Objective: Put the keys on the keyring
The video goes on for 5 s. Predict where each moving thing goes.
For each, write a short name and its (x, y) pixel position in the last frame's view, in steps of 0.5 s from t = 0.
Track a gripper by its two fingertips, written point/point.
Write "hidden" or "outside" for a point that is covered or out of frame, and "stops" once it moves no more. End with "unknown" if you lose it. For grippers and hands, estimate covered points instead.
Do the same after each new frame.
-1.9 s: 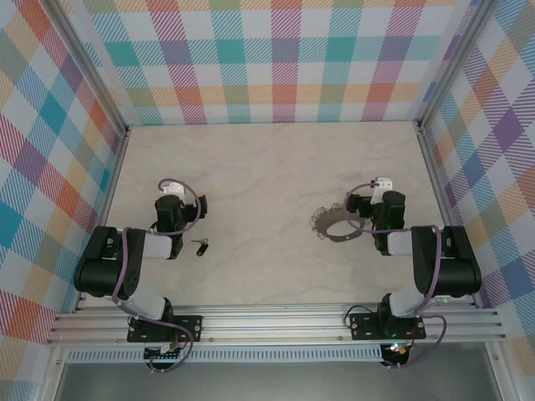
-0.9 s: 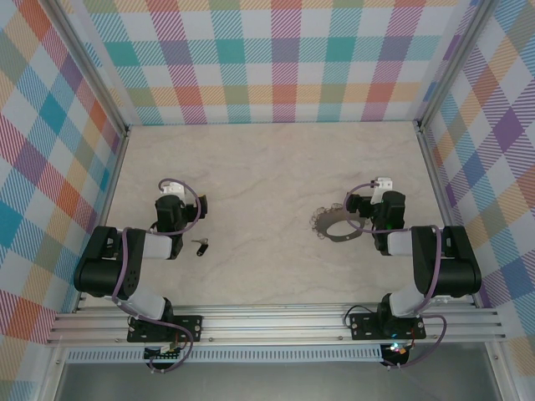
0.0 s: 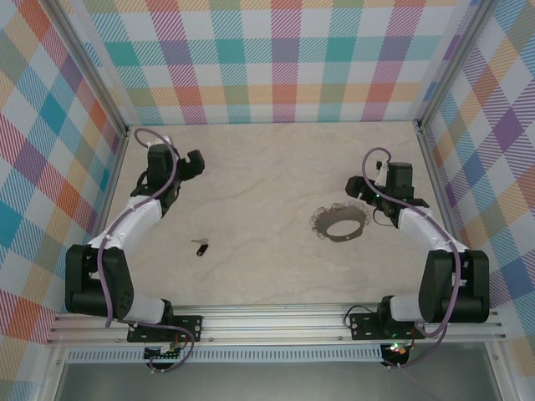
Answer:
metal plate with keyrings: (339, 223) (339, 223) (339, 223) (323, 223) (299, 224) (293, 223) (293, 223) (294, 221) stops
robot's left gripper: (168, 166)/(195, 157) (217, 185)/(243, 177) (220, 187)/(246, 179) (220, 186)/(246, 178) (221, 186)/(247, 177) (224, 186)/(250, 177) (227, 187)/(253, 179) (230, 189)/(256, 181) (235, 192)/(263, 187) stops
robot's right gripper: (351, 184)/(371, 192) (325, 216)/(341, 224) (316, 222)/(332, 230) (298, 220)/(315, 225) (270, 215)/(288, 218) (303, 234)/(324, 240) (303, 231)/(324, 239) (302, 212)/(321, 220) (307, 210)/(325, 217) (299, 218)/(317, 225) (302, 216)/(320, 223)

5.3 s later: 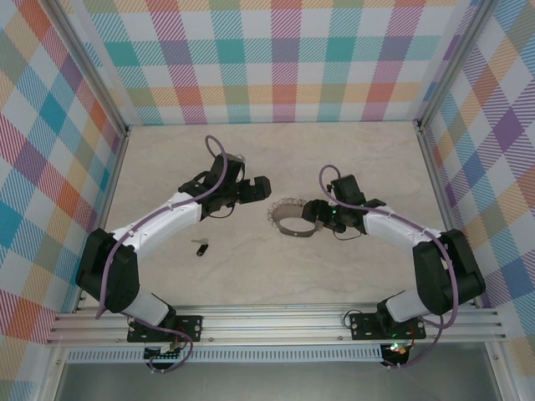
robot's left gripper: (239, 193)/(266, 188) (239, 192)/(266, 187) (240, 195)/(267, 190) (240, 196)/(267, 191) (240, 196)/(267, 191) (241, 196)/(268, 192) (241, 196)/(268, 192) (242, 199)/(269, 194) (242, 199)/(269, 194) (246, 198)/(272, 193) (252, 202)/(277, 196)
robot's right gripper: (305, 215)/(322, 222) (308, 228)/(323, 234) (305, 227)/(320, 233) (303, 218)/(318, 224) (311, 221)/(324, 225) (315, 223)/(320, 225) (314, 222)/(320, 224) (314, 228)/(320, 230) (316, 222)/(319, 223) (325, 213)/(335, 216) (323, 221)/(328, 223)

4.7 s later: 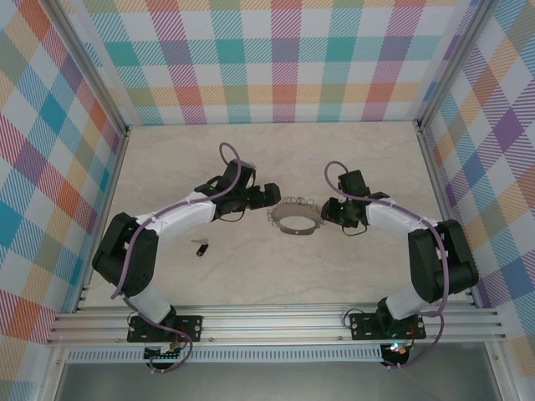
metal plate with keyrings: (295, 216) (292, 211) (289, 208) (288, 206) (288, 206) (283, 211) (274, 220) stops
robot's left gripper: (250, 201)/(276, 196) (252, 202)/(277, 196) (261, 203)/(285, 198) (291, 197)/(316, 195) (285, 211)/(309, 211) (269, 225)/(295, 224) (275, 211)/(303, 214) (282, 211)/(293, 216) (290, 215)/(298, 219) stops
robot's right gripper: (325, 215)/(334, 218) (319, 213)/(320, 213) (311, 191)/(324, 195) (326, 204)/(350, 214) (336, 201)/(360, 213) (323, 215)/(340, 226) (315, 218)/(330, 229) (326, 220)/(348, 233) (328, 229)/(349, 241) stops

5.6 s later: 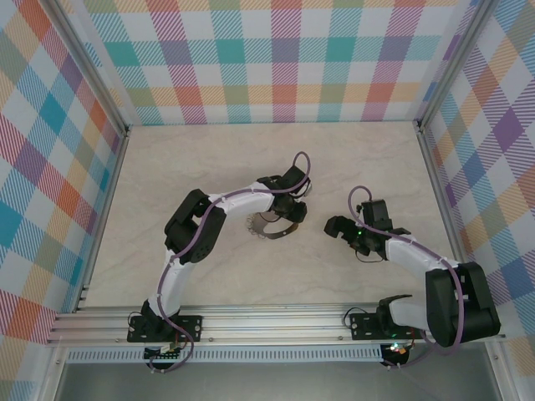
metal plate with keyrings: (275, 219) (275, 219) (276, 220) (272, 206) (279, 194) (287, 182) (295, 173) (297, 174) stops
robot's left gripper: (295, 214)/(300, 217) (297, 212)/(303, 215) (299, 213)/(299, 213) (290, 198)/(291, 198) (284, 165)/(284, 165) (294, 155)/(294, 155) (298, 154)/(298, 154) (298, 155)/(298, 155) (299, 157)/(299, 157) stops
robot's right gripper: (328, 229)/(349, 241) (328, 229)/(349, 241) (328, 228)/(350, 241) (324, 206)/(344, 218) (317, 174)/(331, 183) (315, 158)/(318, 162) (304, 162)/(306, 164) (303, 155)/(305, 156) (303, 149)/(305, 151) stops

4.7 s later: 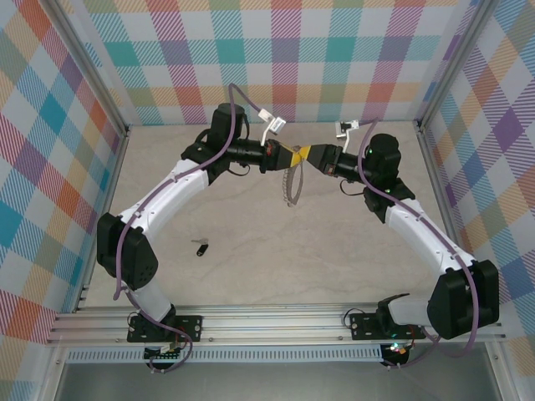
metal plate with keyrings: (293, 176) (298, 179) (303, 181) (303, 181) (302, 180) stops

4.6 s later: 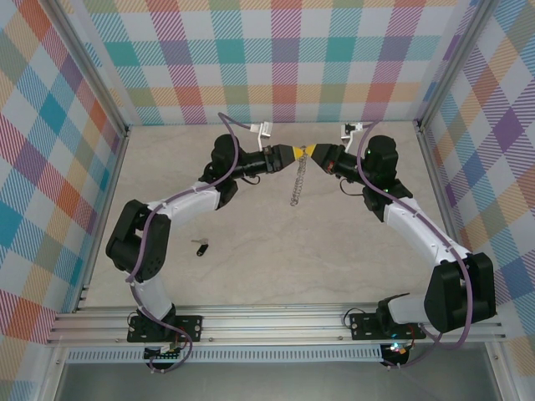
robot's right gripper: (307, 150)/(307, 150) (308, 151)/(309, 152) (309, 152)/(310, 153) (309, 152)/(310, 153) (311, 154)/(311, 154) (311, 154)/(311, 154) (311, 154)/(311, 154) (311, 154)/(311, 155) (323, 160)/(327, 163) (318, 148)/(320, 148) (309, 150)/(311, 150)

